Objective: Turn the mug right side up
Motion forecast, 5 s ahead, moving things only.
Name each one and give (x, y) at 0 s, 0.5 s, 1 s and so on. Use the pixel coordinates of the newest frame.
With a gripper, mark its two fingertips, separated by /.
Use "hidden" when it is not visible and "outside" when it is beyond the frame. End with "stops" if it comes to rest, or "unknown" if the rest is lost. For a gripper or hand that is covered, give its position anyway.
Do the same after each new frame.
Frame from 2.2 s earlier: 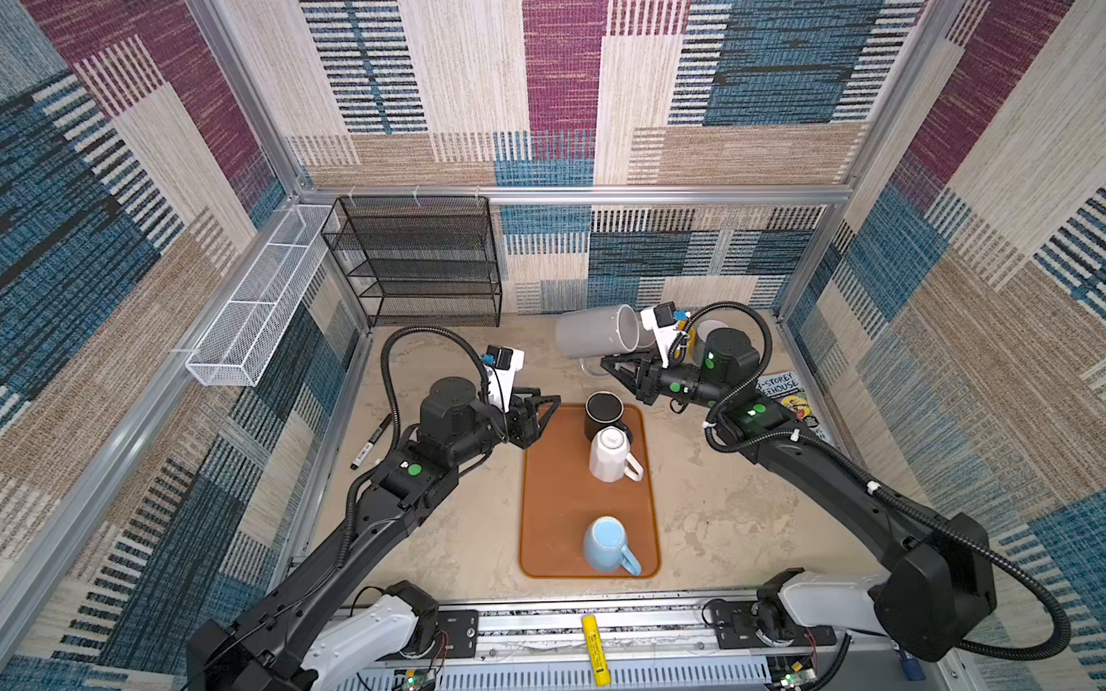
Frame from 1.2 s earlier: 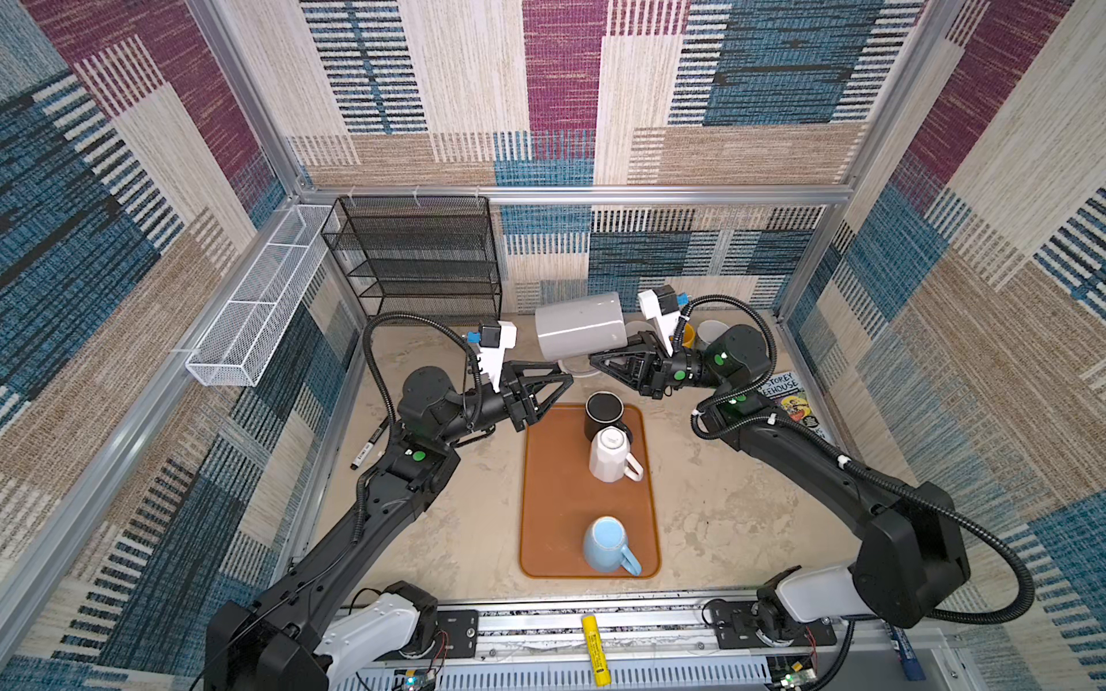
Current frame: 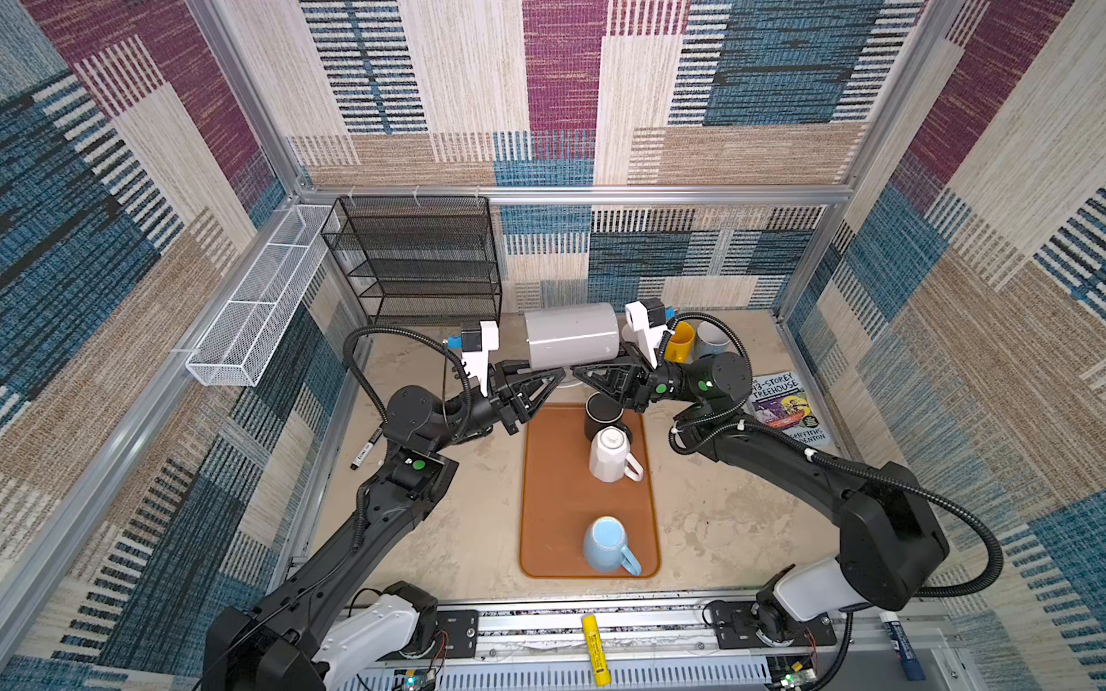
grey mug: (572, 337) (569, 340) (569, 342) (569, 340) (569, 335) (570, 330) (573, 326) (573, 317) (579, 320) hidden (606, 341)
robot's left gripper: (558, 362)/(563, 371) (557, 365)/(561, 372) (557, 371)/(559, 374) (559, 369)/(560, 372) (558, 366)/(559, 369) (558, 356)/(560, 359) (566, 351)/(569, 351) (569, 341)/(572, 341) (578, 341)/(583, 340) (591, 339)/(595, 339) (597, 355)/(601, 355)
robot's right gripper: (574, 370)/(572, 365) (568, 375)/(566, 370) (568, 379)/(566, 374) (567, 376)/(565, 370) (567, 387)/(566, 368) (592, 390)/(595, 373) (618, 398)/(626, 385) (639, 390)/(653, 383) (650, 390)/(667, 385) (656, 397)/(673, 393) (660, 399)/(677, 395)

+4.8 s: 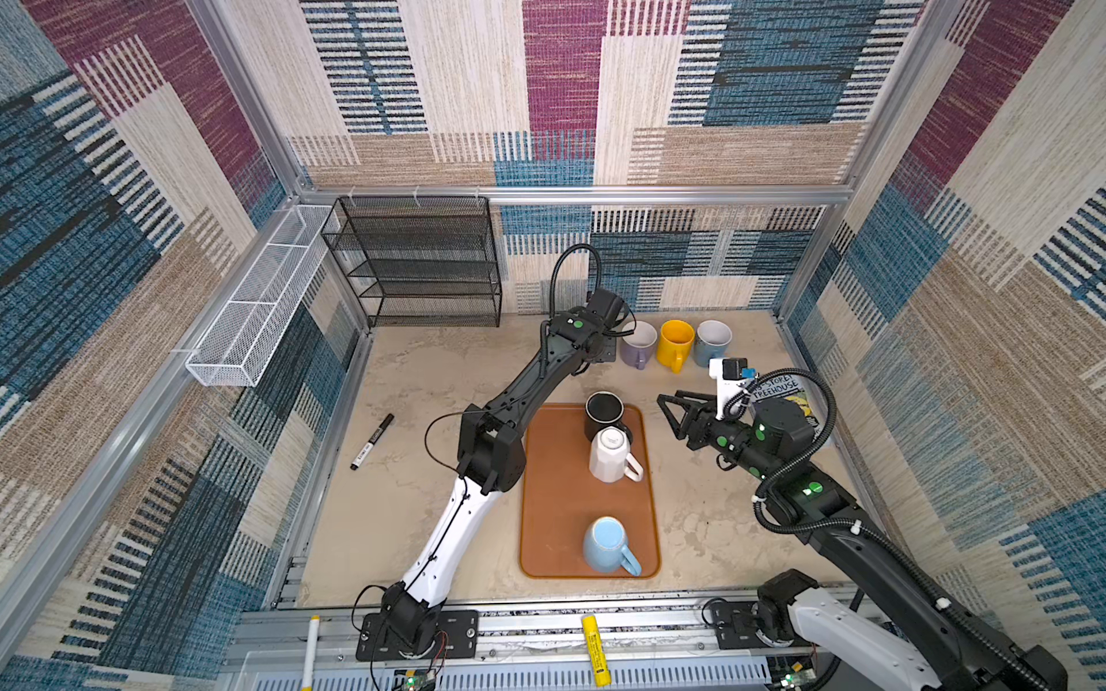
robot's left gripper: (595, 348)/(599, 348) (599, 356)/(603, 356) (600, 360)/(604, 360) (600, 360)/(604, 360) (599, 355)/(606, 355) (596, 351)/(606, 351) (598, 349)/(608, 348) (596, 341)/(602, 341) (573, 360)/(581, 361) (547, 388)/(554, 389) (546, 386)/(553, 387)
robot's right gripper: (659, 398)/(676, 394) (662, 400)/(679, 396) (663, 400)/(679, 396) (663, 399)/(680, 396) (665, 399)/(681, 395) (666, 399)/(682, 396) (665, 401)/(682, 398) (662, 394)/(681, 391) (653, 427)/(671, 422) (625, 473)/(642, 465) (626, 496)/(640, 488)

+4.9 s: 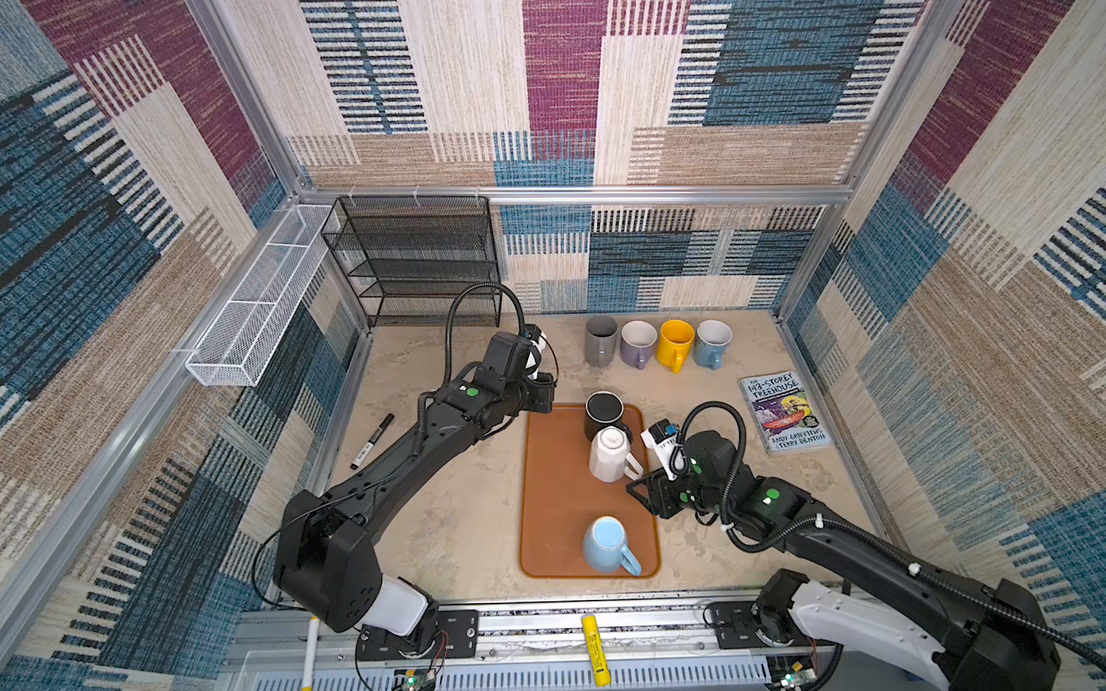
light blue mug: (607, 544) (607, 544) (605, 544) (602, 537) (598, 531) (593, 526) (590, 524) (589, 522) (585, 509) (576, 471) (586, 416)
robot's right gripper: (627, 489)/(642, 481) (619, 531)/(631, 517) (611, 559)/(627, 541) (612, 557)/(629, 542) (610, 547)/(624, 536) (609, 542)/(618, 534) (608, 539)/(616, 531) (609, 538)/(615, 531) (609, 529)/(613, 524) (591, 493)/(596, 488) (593, 439)/(598, 435)

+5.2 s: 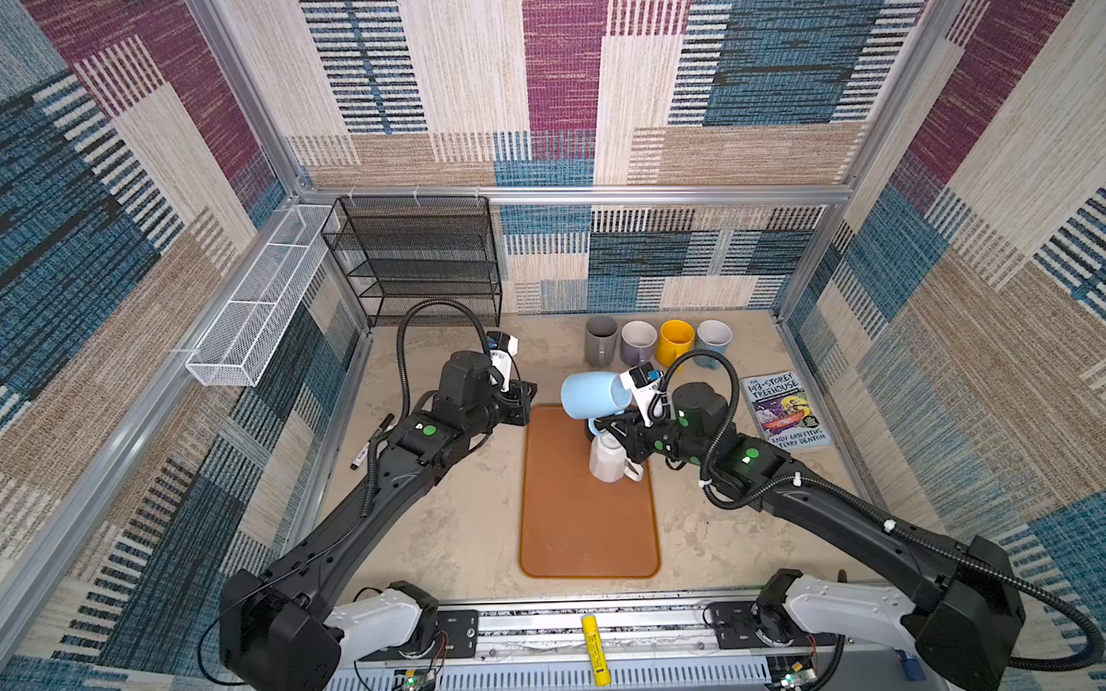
light blue mug: (593, 397) (603, 351) (595, 350) (588, 349) stops
robot's left gripper: (529, 387)/(536, 388) (541, 382)/(550, 384) (556, 378)/(565, 381) (567, 380)/(575, 386) (575, 379)/(579, 385) (580, 373)/(581, 378) stops
robot's right gripper: (602, 421)/(606, 418) (605, 378)/(609, 375) (595, 370)/(597, 366) (592, 374)/(592, 370) (591, 380)/(591, 375) (591, 378)/(591, 373) (586, 379)/(586, 374) (585, 378)/(584, 373) (581, 382)/(581, 371) (585, 384)/(585, 371) (594, 381)/(596, 369)

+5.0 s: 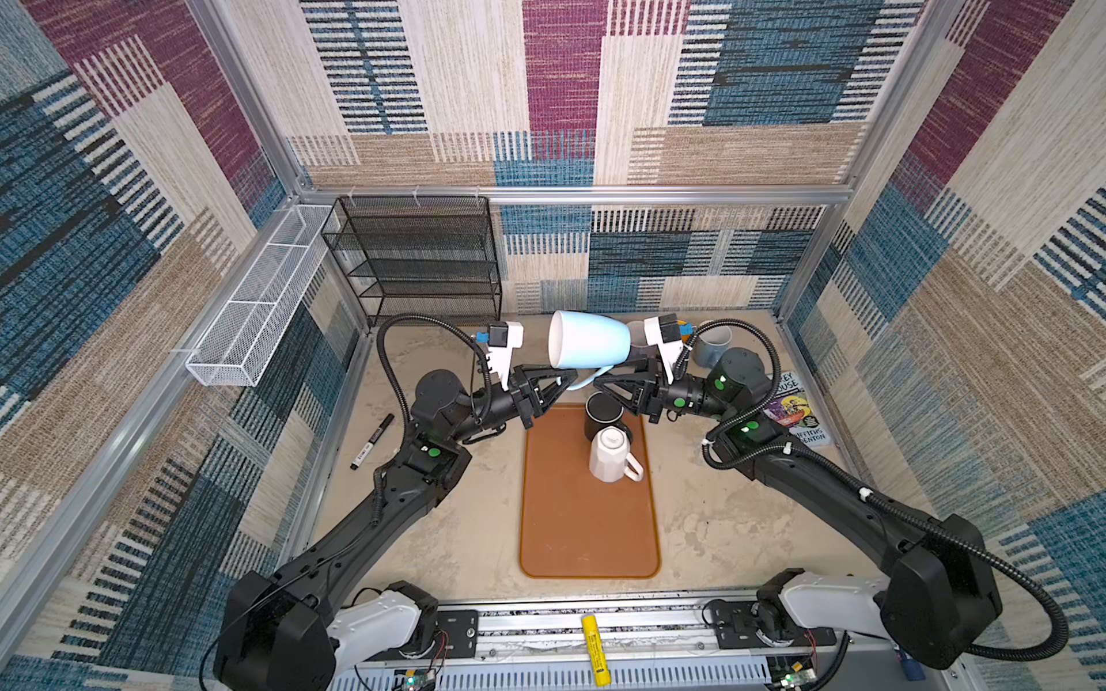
light blue mug: (589, 342) (579, 342) (562, 338) (552, 337) (553, 335) hidden (572, 340) stops
robot's left gripper: (572, 369)/(575, 372) (566, 368)/(569, 370) (551, 362)/(556, 362) (543, 361)/(548, 360) (549, 356)/(555, 356) (557, 360)/(562, 360) stops
robot's right gripper: (595, 381)/(597, 369) (614, 387)/(617, 378) (626, 391)/(631, 383) (634, 392)/(639, 385) (641, 404)/(648, 397) (645, 408)/(651, 402) (648, 410)/(655, 404) stops

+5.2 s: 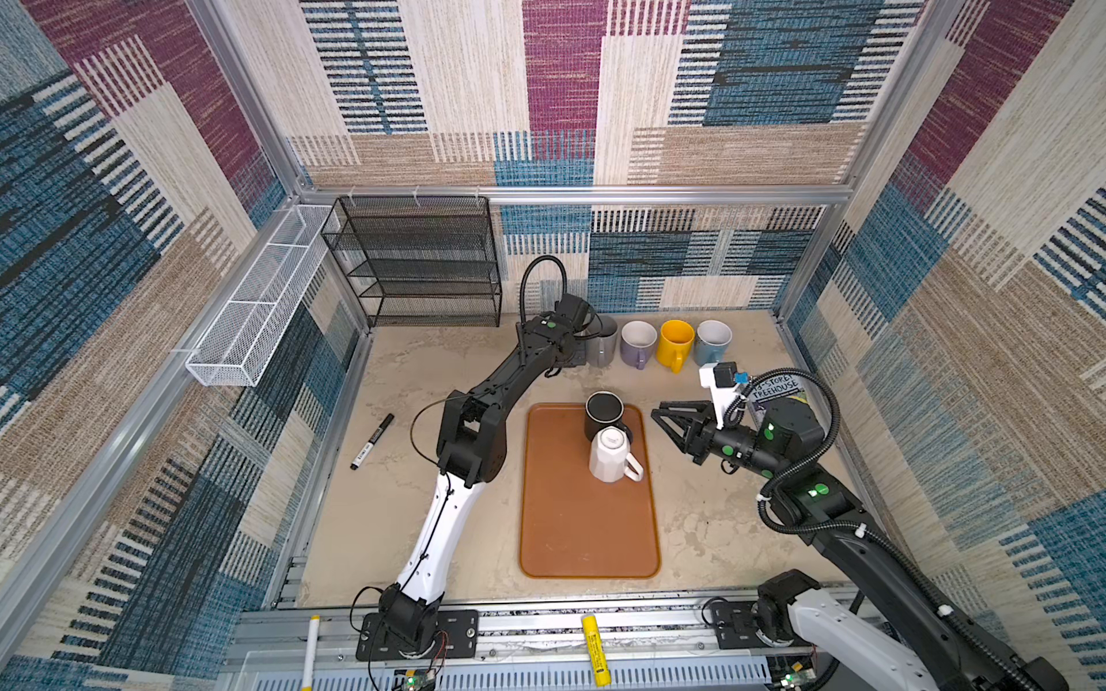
robot's left gripper: (565, 357)/(570, 356) (562, 355)/(572, 355) (563, 354)/(567, 354) (559, 354)/(569, 354) (553, 343)/(573, 341) (543, 351)/(563, 351) (538, 385)/(557, 385) (541, 388)/(560, 390) (536, 389)/(556, 390) stops
robot's right gripper: (653, 413)/(660, 406) (654, 414)/(661, 407) (654, 415)/(662, 408) (655, 415)/(664, 408) (649, 419)/(663, 409) (642, 441)/(657, 433) (623, 469)/(638, 460) (623, 465)/(641, 457) (620, 465)/(639, 456) (609, 480)/(624, 469) (609, 474)/(622, 467)

